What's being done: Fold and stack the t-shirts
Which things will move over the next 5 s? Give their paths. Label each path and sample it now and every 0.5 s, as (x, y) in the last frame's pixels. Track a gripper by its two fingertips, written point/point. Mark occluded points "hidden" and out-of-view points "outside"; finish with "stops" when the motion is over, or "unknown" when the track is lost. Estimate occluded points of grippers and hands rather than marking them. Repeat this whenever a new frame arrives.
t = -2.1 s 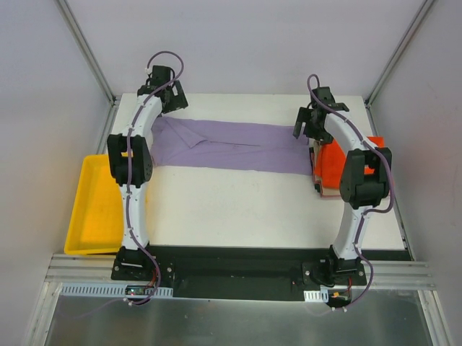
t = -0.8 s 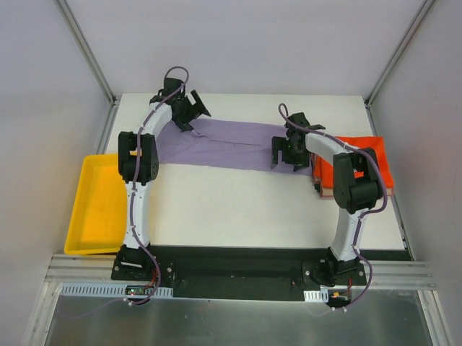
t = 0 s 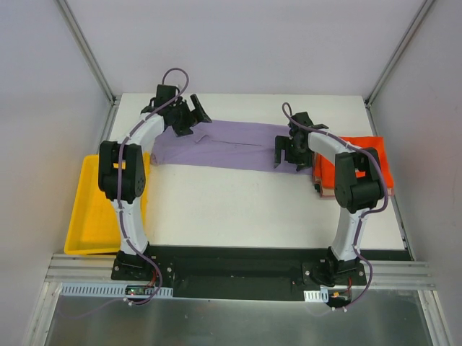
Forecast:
robot's left gripper: (194, 131)/(211, 120) (197, 134)/(212, 123) (202, 112)/(217, 102) (193, 128)/(209, 117) (188, 132)/(205, 121) (195, 127)/(211, 115) (206, 118)/(220, 106) (208, 119)/(222, 106) (211, 118)/(223, 103) (213, 113)/(224, 96) (205, 120)/(220, 107)
robot's right gripper: (276, 166)/(297, 169) (277, 167)/(299, 170) (281, 169)/(303, 171) (282, 170)/(303, 172) (282, 171)/(304, 172) (283, 172)/(305, 173) stops

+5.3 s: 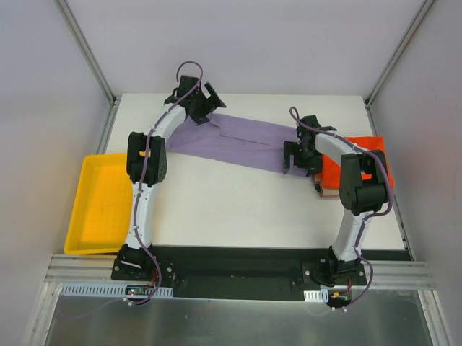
purple t-shirt: (233, 140) (233, 140) (233, 140) (233, 140) (233, 140) (233, 140) (232, 148) (231, 158) stops
robot's left gripper: (211, 118)/(226, 105) (218, 114)/(233, 101) (192, 145)/(209, 133) (163, 146)/(180, 133) (150, 144)/(167, 130) (181, 123)/(199, 111) (188, 130)/(204, 117) (205, 108)/(215, 95) (220, 107)/(230, 95) (202, 94)/(219, 84) (212, 217)/(233, 218)
robot's right gripper: (286, 173)/(308, 174) (286, 173)/(308, 175) (286, 173)/(308, 175) (287, 174)/(308, 176) (288, 175)/(309, 177) (283, 164)/(305, 166) (272, 181)/(293, 180) (211, 225)/(228, 216) (200, 208)/(217, 197) (266, 190)/(289, 190) (274, 205)/(297, 208)

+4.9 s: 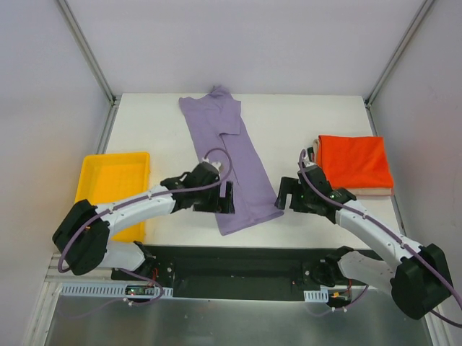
purple t-shirt: (230, 160) (230, 160) (230, 160) (232, 168) (233, 174) (230, 163) (226, 151) (226, 147) stops
robot's left gripper: (213, 208)/(234, 210) (219, 226)/(228, 226) (226, 227)/(226, 227) (224, 235)/(224, 235) (224, 238)/(224, 238) (213, 192)/(213, 192) (204, 165)/(204, 165) (205, 157)/(205, 157) (192, 158)/(210, 148) (188, 173)/(206, 163) (201, 192)/(212, 187)
robot's right gripper: (276, 204)/(298, 207) (272, 209)/(292, 212) (276, 208)/(292, 210) (280, 210)/(280, 210) (281, 224)/(281, 224) (262, 181)/(262, 181) (250, 151)/(250, 151) (251, 146)/(251, 146) (240, 140)/(260, 143) (242, 163)/(263, 164) (254, 178)/(275, 183)

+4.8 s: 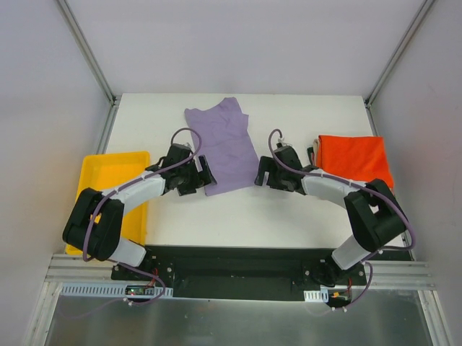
purple t-shirt: (225, 147) (225, 147) (225, 148) (227, 157) (236, 185) (238, 192) (237, 187) (237, 184) (236, 179) (236, 176) (237, 173)
robot's left gripper: (197, 189)/(215, 181) (206, 193)/(210, 191) (210, 192)/(210, 192) (211, 199)/(211, 199) (210, 216)/(210, 216) (208, 205)/(208, 205) (205, 174)/(205, 174) (203, 160)/(203, 160) (205, 155)/(205, 155) (191, 151)/(212, 143) (209, 154)/(227, 145)
robot's right gripper: (255, 182)/(276, 186) (254, 177)/(273, 184) (256, 175)/(267, 180) (264, 185)/(264, 185) (270, 211)/(270, 211) (274, 214)/(274, 214) (272, 182)/(272, 182) (270, 165)/(270, 165) (267, 159)/(267, 159) (263, 144)/(283, 149) (240, 155)/(257, 159)

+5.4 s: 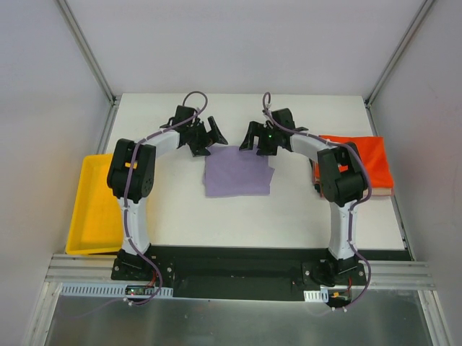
purple t-shirt: (238, 171) (237, 172) (237, 173) (237, 173) (234, 173) (233, 173) (264, 168) (298, 161) (317, 153) (326, 138) (337, 145)
robot's left gripper: (211, 153)/(227, 143) (191, 148)/(210, 139) (169, 201)/(189, 190) (168, 204)/(188, 193) (168, 206)/(188, 195) stops
robot's right gripper: (241, 149)/(257, 153) (269, 128)/(289, 131) (257, 163)/(278, 166) (249, 172)/(271, 173) (246, 173)/(262, 173) (249, 172)/(250, 172) (281, 157)/(282, 156) (310, 154)/(311, 154) (325, 148)/(326, 147) (334, 133)/(335, 132) (347, 134)/(348, 134)

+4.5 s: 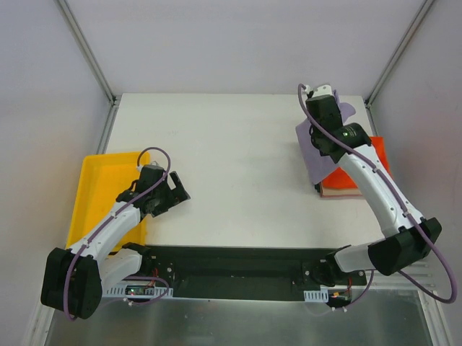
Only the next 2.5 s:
purple t-shirt: (326, 137) (338, 145) (347, 158) (350, 160) stops
robot's left gripper: (168, 207)/(189, 196) (169, 208)/(189, 197) (169, 208)/(189, 197) (169, 209)/(189, 199) (169, 207)/(189, 196) (165, 185)/(185, 174)
robot's right gripper: (335, 132)/(336, 132) (348, 135)/(349, 135) (368, 156)/(369, 156) (367, 163)/(371, 165) (375, 155)/(399, 167) (350, 157)/(374, 170)

